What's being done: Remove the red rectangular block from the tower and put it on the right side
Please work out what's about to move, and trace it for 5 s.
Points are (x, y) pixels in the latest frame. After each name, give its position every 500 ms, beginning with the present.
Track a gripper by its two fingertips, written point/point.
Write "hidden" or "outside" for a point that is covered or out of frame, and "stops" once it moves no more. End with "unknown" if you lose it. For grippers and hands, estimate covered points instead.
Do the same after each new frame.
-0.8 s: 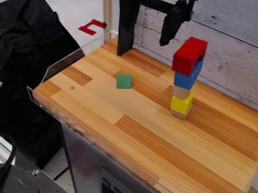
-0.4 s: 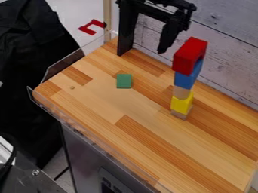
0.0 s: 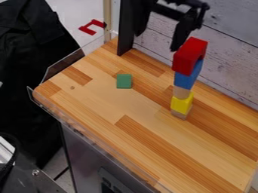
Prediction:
red rectangular arch block: (189, 56) (189, 56) (189, 56) (189, 56) (189, 56) (188, 57) (188, 58) (191, 39) (194, 42) (193, 58) (182, 83)
black robot gripper: (137, 35)/(173, 50) (151, 32)/(187, 47) (165, 30)/(200, 44) (169, 35)/(205, 49) (168, 48)/(202, 62) (169, 56)/(198, 66) (171, 60)/(196, 69) (174, 43)/(199, 52) (176, 46)/(202, 56) (173, 61)/(201, 73) (161, 85)/(190, 99)

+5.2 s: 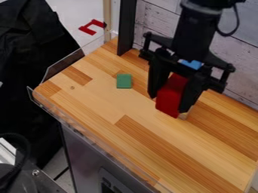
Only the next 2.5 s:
red rectangular arch block: (173, 95) (167, 104) (184, 117) (214, 133) (211, 136) (203, 138)
black robot gripper: (152, 97)/(182, 111) (146, 107)/(175, 121) (163, 117)/(192, 134) (193, 131)/(221, 151) (193, 139)/(220, 154) (187, 139)/(210, 153)

